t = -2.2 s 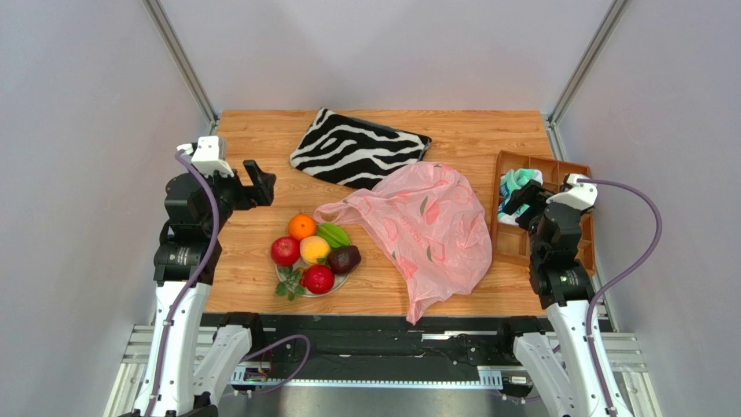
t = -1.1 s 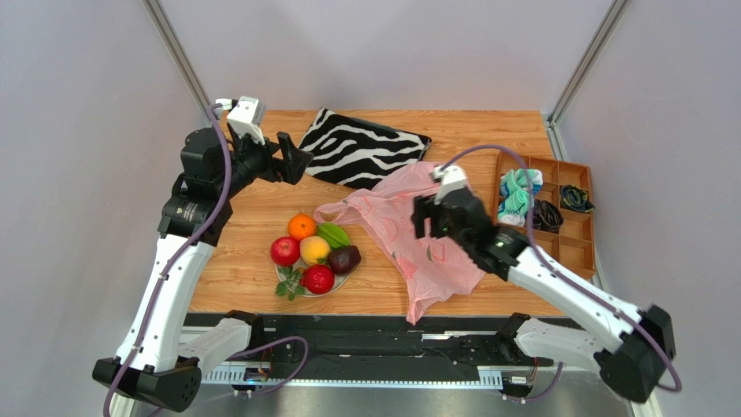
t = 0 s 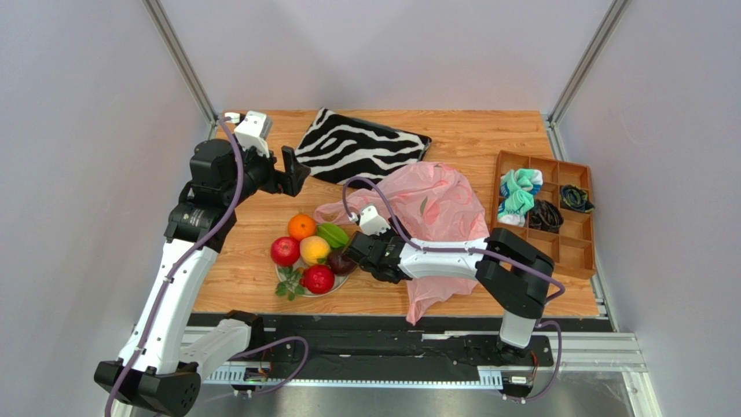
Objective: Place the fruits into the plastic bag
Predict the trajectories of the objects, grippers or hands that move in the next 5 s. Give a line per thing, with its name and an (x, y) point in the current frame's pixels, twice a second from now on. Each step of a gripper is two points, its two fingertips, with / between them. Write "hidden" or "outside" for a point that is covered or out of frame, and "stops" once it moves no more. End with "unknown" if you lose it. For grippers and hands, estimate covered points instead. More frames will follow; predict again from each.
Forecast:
pink plastic bag: (424, 232) (411, 221) (397, 212) (400, 217) (411, 221) (416, 220) stops
robot's left gripper: (277, 159)/(309, 168) (296, 163)/(322, 181) (306, 166)/(327, 193) (310, 170)/(330, 197) (339, 195)/(355, 222) (346, 215)/(363, 238) (387, 233)/(404, 257) (392, 242)/(410, 261) (391, 254)/(408, 271) (393, 259)/(409, 274) (401, 259)/(401, 259)
robot's right gripper: (391, 246)/(410, 235) (412, 221)/(412, 221) (418, 189)/(418, 189) (418, 183)/(418, 183) (421, 175)/(421, 175) stops

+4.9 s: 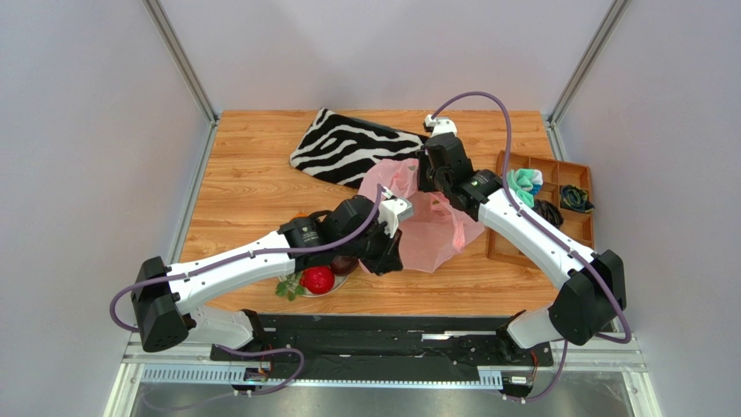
pink plastic bag: (418, 218) (406, 205) (392, 213) (385, 209) stops
red apple: (318, 279) (318, 279) (318, 279) (318, 279) hidden hidden hidden hidden hidden hidden (322, 263)
robot's left gripper: (402, 267)/(402, 267) (380, 221)/(380, 221) (368, 189)/(368, 189) (352, 185)/(352, 185) stops
robot's right gripper: (420, 175)/(420, 175) (417, 177)/(434, 175) (407, 183)/(431, 170) (318, 275)/(335, 251) (306, 291)/(325, 266) (307, 291)/(326, 266) (313, 291)/(331, 267) (313, 290)/(329, 269) (307, 296)/(324, 274) (303, 296)/(320, 274) (310, 267)/(329, 246)

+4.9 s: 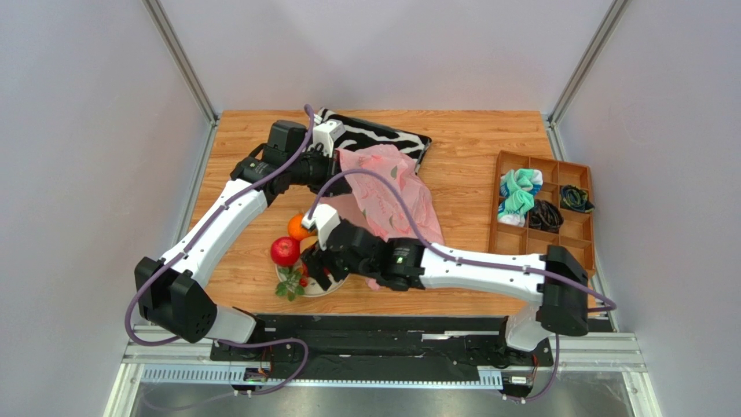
pink plastic bag: (384, 210) (381, 212) (385, 206) (391, 202) (395, 196) (396, 194) (394, 195) stops
red apple: (321, 266) (333, 237) hidden hidden hidden hidden (412, 212) stops
robot's right gripper: (309, 271)/(328, 250) (324, 242)/(345, 225) (358, 229)/(381, 217) (391, 201)/(415, 194) (402, 205)/(427, 199) (395, 208)/(423, 201) (379, 206)/(406, 198) (343, 240)/(368, 222) (328, 265)/(351, 243) stops

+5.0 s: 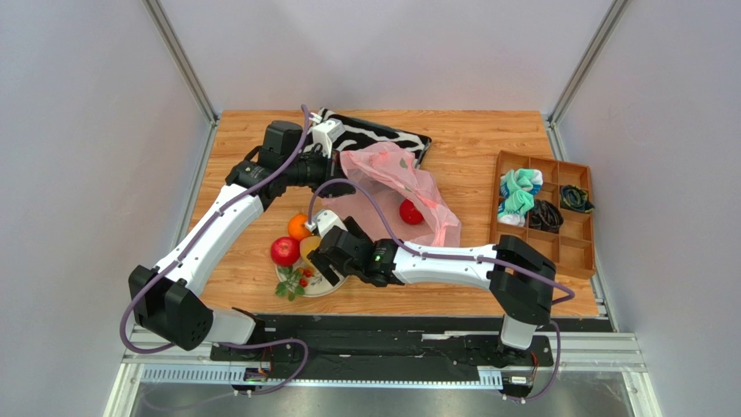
robot's right gripper: (328, 267)/(352, 244) (333, 269)/(358, 245) (333, 269)/(358, 245) (335, 268)/(357, 247) (334, 275)/(355, 252) (327, 266)/(350, 241) (361, 226)/(388, 211) (378, 217)/(408, 207) (371, 212)/(400, 202) (377, 206)/(405, 198) (379, 204)/(410, 196)

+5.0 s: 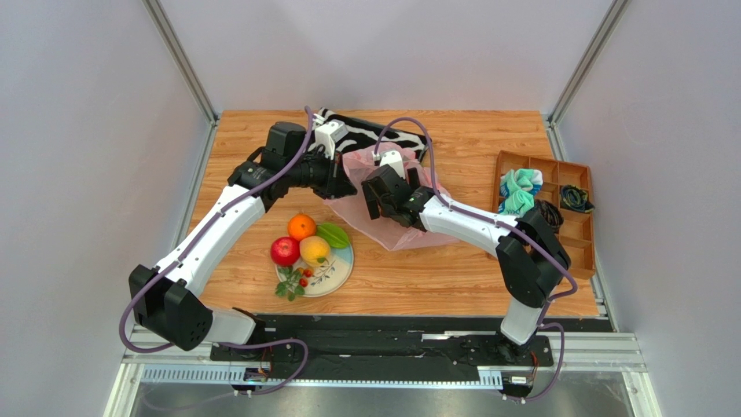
yellow fruit: (315, 250) (315, 250) (315, 250) (315, 250) (315, 250) hidden hidden hidden hidden hidden (329, 259)
robot's right gripper: (379, 205)/(410, 196) (379, 203)/(410, 195) (369, 209)/(399, 198) (351, 234)/(377, 215) (319, 280)/(341, 256) (306, 266)/(327, 248) (314, 260)/(332, 245) (318, 257)/(326, 251) (322, 255)/(324, 254) (324, 255)/(324, 255) (329, 252)/(329, 252)

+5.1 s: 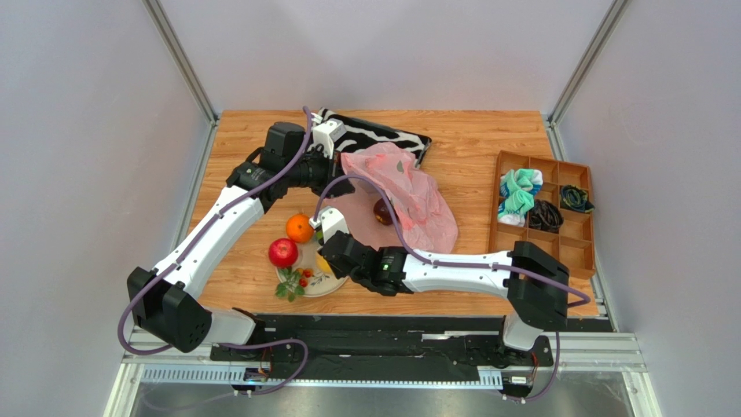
yellow fruit: (329, 259) (337, 251) (362, 232) (391, 218) hidden hidden hidden hidden (389, 234) stops
robot's right gripper: (331, 253)/(331, 253) (339, 244)/(339, 244) (367, 220)/(367, 220) (394, 207)/(394, 207) (393, 224)/(393, 224) (389, 234)/(389, 234) (386, 242)/(393, 239) (360, 244)/(384, 232) (401, 281)/(423, 273) (402, 289)/(420, 285) (393, 275)/(401, 273)

